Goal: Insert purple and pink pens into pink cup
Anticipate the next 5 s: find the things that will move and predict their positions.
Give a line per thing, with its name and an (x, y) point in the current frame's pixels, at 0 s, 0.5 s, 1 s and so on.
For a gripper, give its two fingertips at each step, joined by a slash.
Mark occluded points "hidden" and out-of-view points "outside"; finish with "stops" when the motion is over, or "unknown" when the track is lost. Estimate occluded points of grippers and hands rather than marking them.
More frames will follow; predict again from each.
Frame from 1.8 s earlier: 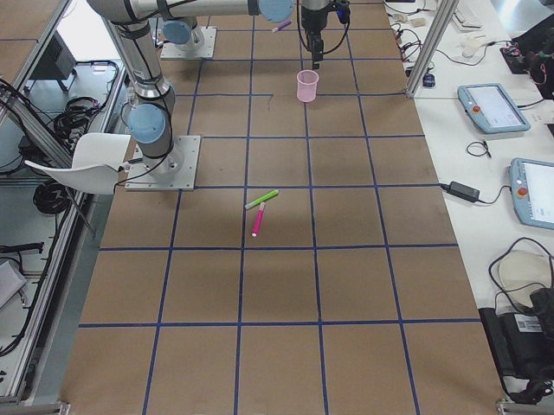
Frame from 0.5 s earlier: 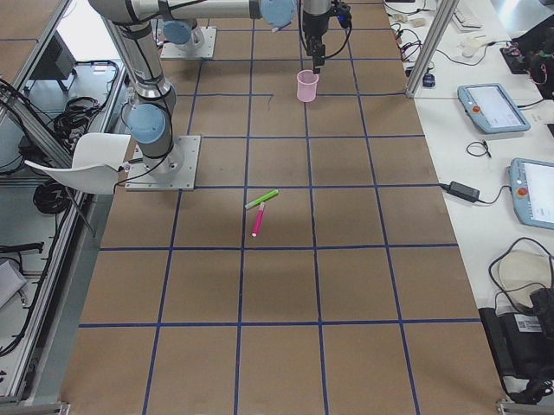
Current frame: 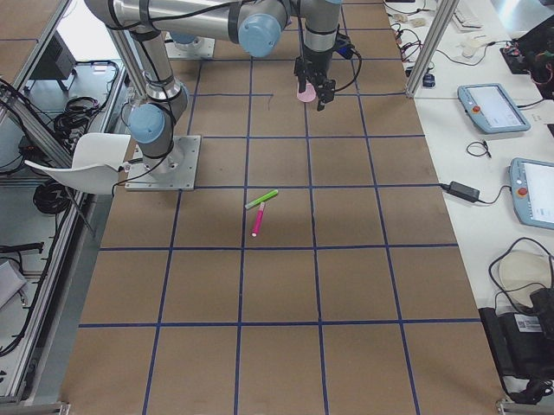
pink pen: (258, 220) (258, 220) (258, 220) hidden (258, 220) (258, 220) (262, 216) (269, 210) (281, 193) (299, 138) (311, 98)
robot's left gripper: outside outside outside/(294, 2) (279, 6)/(290, 12) (279, 11)/(291, 17) (282, 14)/(294, 20) (283, 16)/(293, 22) (285, 20)/(290, 23) (287, 20)/(289, 21) (292, 13)/(295, 14) (298, 5)/(300, 6)
robot's right gripper: (303, 92)/(320, 109) (277, 150)/(300, 170) (247, 197)/(272, 211) (246, 221)/(271, 228) (249, 227)/(272, 231) (250, 228)/(268, 230) (254, 229)/(261, 230) (257, 229)/(262, 230) (274, 200)/(280, 202) (299, 140)/(305, 141) (303, 96)/(307, 98)

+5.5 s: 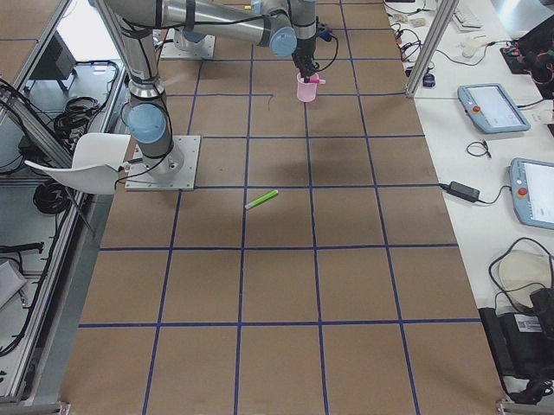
pink pen: (313, 80) (307, 75) (303, 73) (304, 78) (305, 82) stops
robot's left gripper: (300, 2)/(302, 3) (301, 2)/(303, 3) (301, 1)/(303, 3) (301, 1)/(303, 2) (306, 2)/(307, 3) (313, 5)/(314, 6) (322, 15)/(323, 17) (323, 33)/(325, 35) (320, 47)/(322, 49) stops
robot's right gripper: (305, 75)/(308, 77) (296, 66)/(299, 69) (292, 69)/(295, 72) (300, 59)/(312, 70) (318, 54)/(327, 70) (307, 59)/(314, 76) stops

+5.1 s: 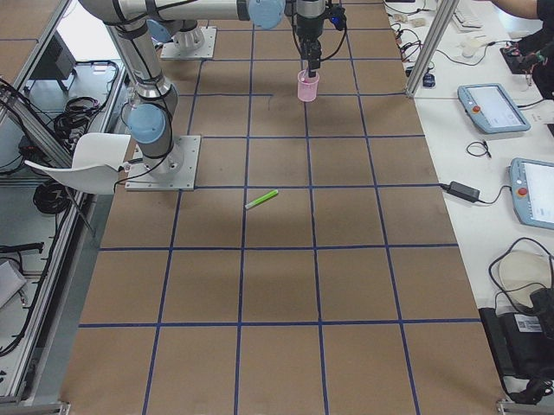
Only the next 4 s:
robot's left gripper: (318, 52)/(320, 54) (318, 54)/(320, 56) (316, 48)/(323, 55) (319, 21)/(328, 30) outside/(314, 7) outside/(308, 2) outside outside outside

